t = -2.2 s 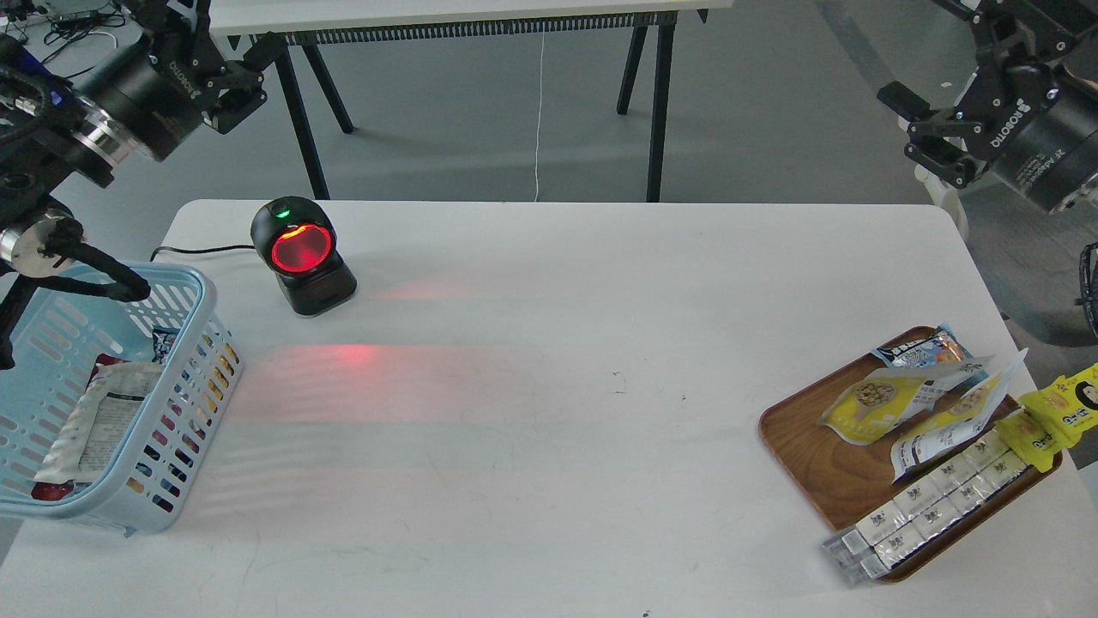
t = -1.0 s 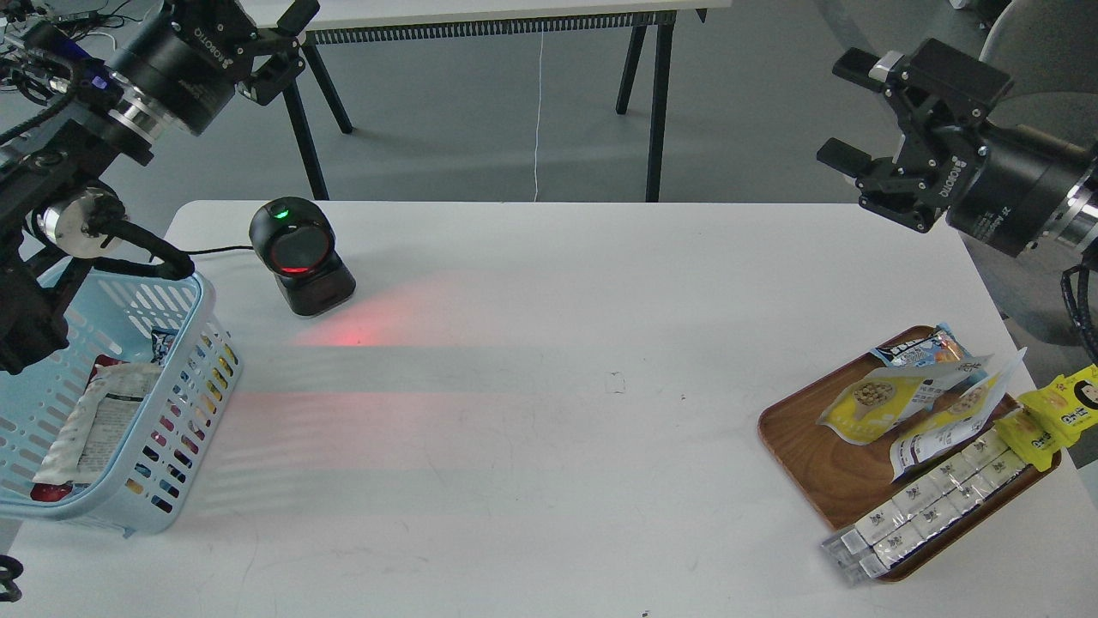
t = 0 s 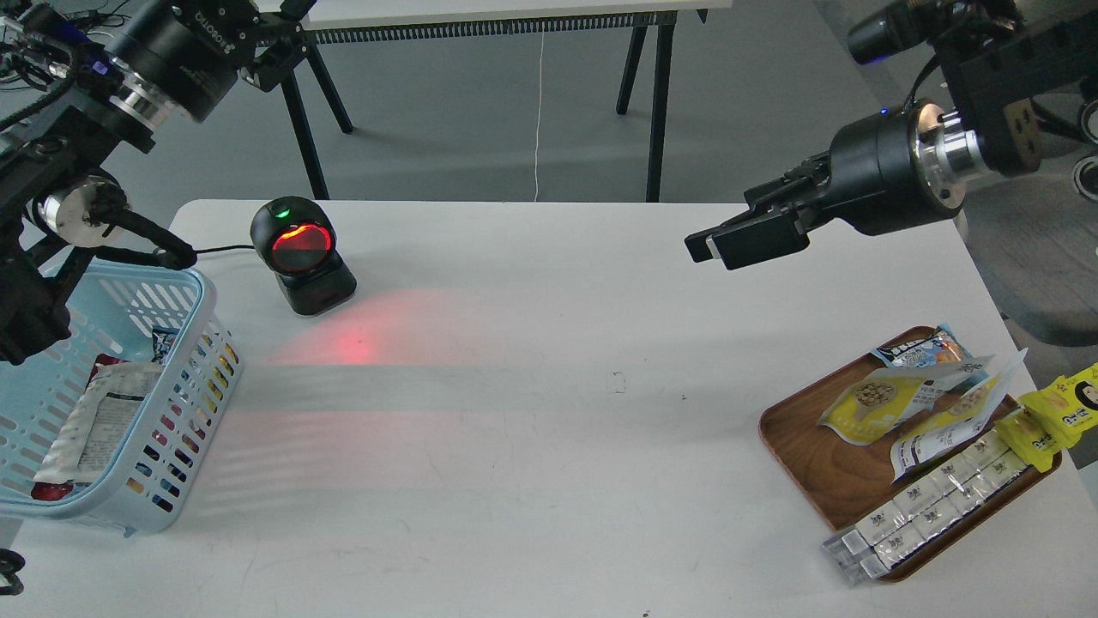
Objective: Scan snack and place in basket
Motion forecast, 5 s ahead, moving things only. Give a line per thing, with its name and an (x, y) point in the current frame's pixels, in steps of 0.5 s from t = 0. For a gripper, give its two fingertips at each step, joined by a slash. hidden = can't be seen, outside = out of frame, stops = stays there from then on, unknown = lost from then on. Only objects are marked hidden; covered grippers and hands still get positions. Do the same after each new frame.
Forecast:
yellow and white snack pouch: (894, 398) (894, 398) (894, 398) (894, 398) (894, 398) (894, 398) (892, 398) (885, 395) (867, 378) (776, 322) (658, 326)
robot's left gripper: outside outside outside/(347, 2) outside/(340, 7) outside/(340, 11) outside/(340, 11) outside/(338, 13) outside/(341, 16) outside/(342, 17) outside/(345, 17) outside/(337, 16)
robot's right gripper: (697, 243)/(751, 196) (850, 323)/(878, 245) (863, 348)/(890, 270) (867, 348)/(890, 264) (944, 391)/(950, 304) (968, 403)/(975, 323) (923, 393)/(930, 334) (919, 371)/(919, 371) (908, 359)/(908, 359) (843, 285)/(843, 285) (651, 308)/(651, 308)

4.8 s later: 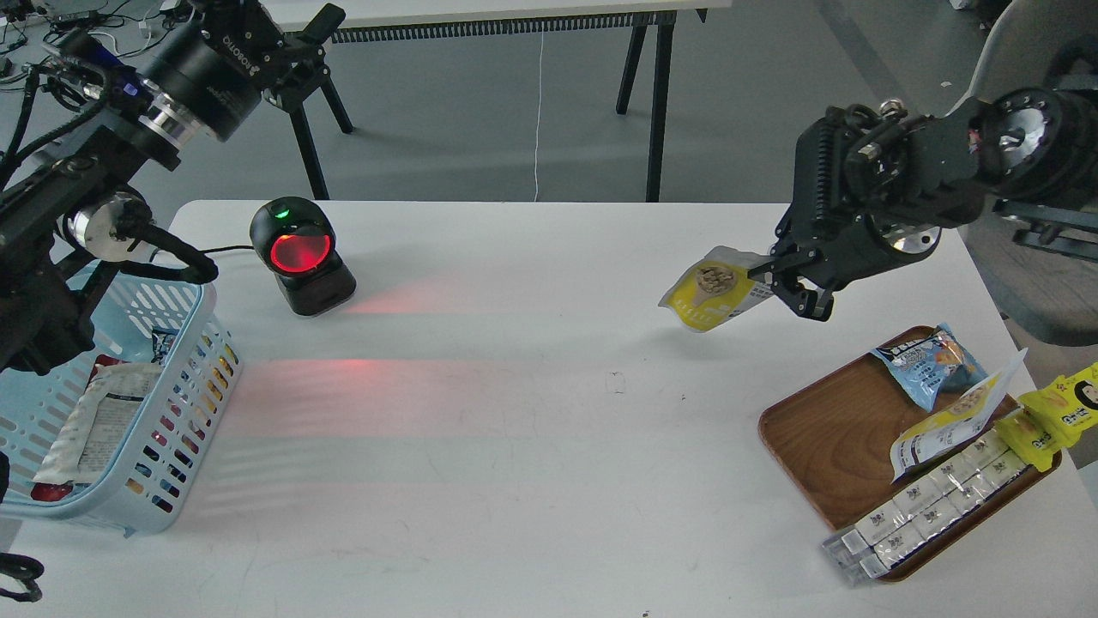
yellow and white snack pouch: (719, 287) (553, 393) (529, 415) stops
robot's left gripper: outside/(339, 18) outside/(335, 13) outside/(336, 15) outside/(335, 15) outside outside outside outside outside outside (675, 265)/(620, 207)
robot's right gripper: (723, 274)/(723, 274) (570, 367)/(570, 367) (553, 393)/(548, 372) (521, 427)/(510, 345) (452, 193)/(489, 125) outside outside outside outside outside outside

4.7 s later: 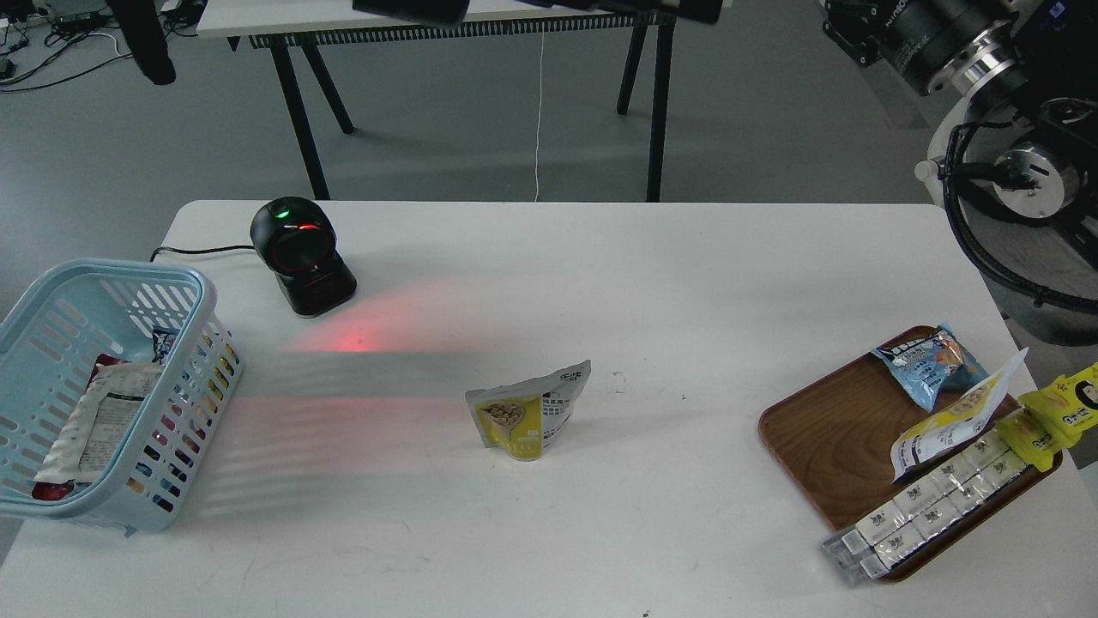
yellow and white snack pouch: (527, 412) (527, 412) (527, 412) (527, 412) (524, 410) (521, 408) (481, 333) (408, 241) (362, 227) (323, 210) (228, 189)
robot's left gripper: (706, 65)/(633, 44) (649, 342)/(610, 270) (597, 378)/(569, 313) (558, 400)/(537, 352) (521, 396)/(519, 389) (505, 398)/(505, 398) (470, 305)/(470, 305) (386, 222)/(386, 222) (332, 207)/(332, 207) (310, 202)/(310, 202) (190, 160)/(190, 160)

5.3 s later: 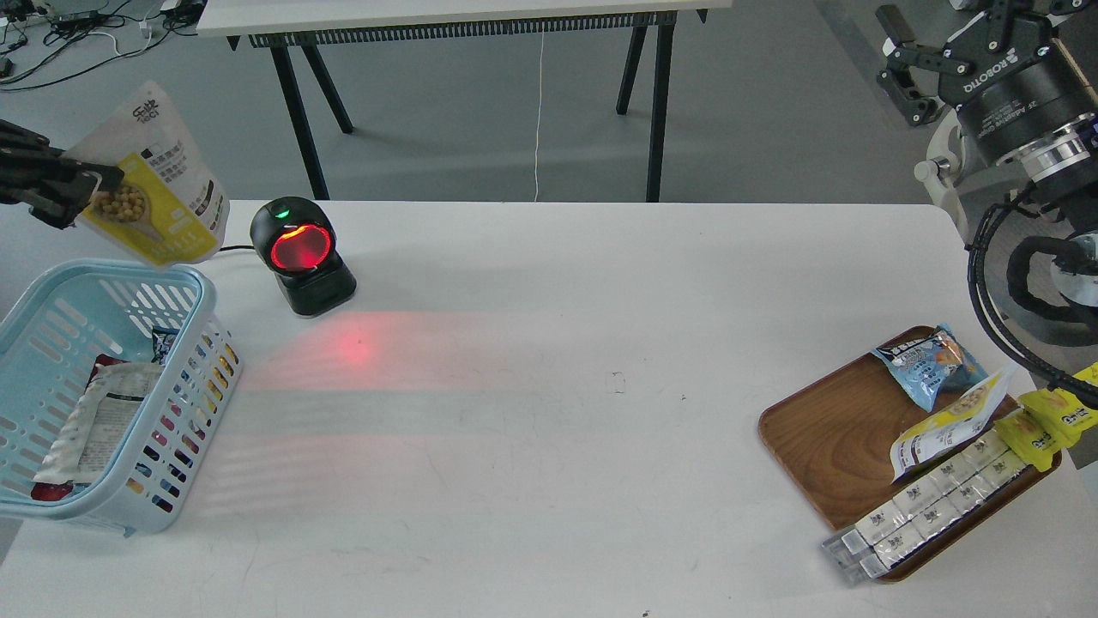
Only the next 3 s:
yellow and white snack pouch: (151, 180) (62, 262) (21, 334) (34, 434) stops
robot's left gripper: (103, 174)/(103, 174) outside outside (11, 360)/outside (122, 177)/(53, 161) outside/(246, 4) outside/(338, 7)
robot's right gripper: outside outside outside outside/(863, 2) outside/(849, 11) outside/(804, 16) outside/(809, 12)

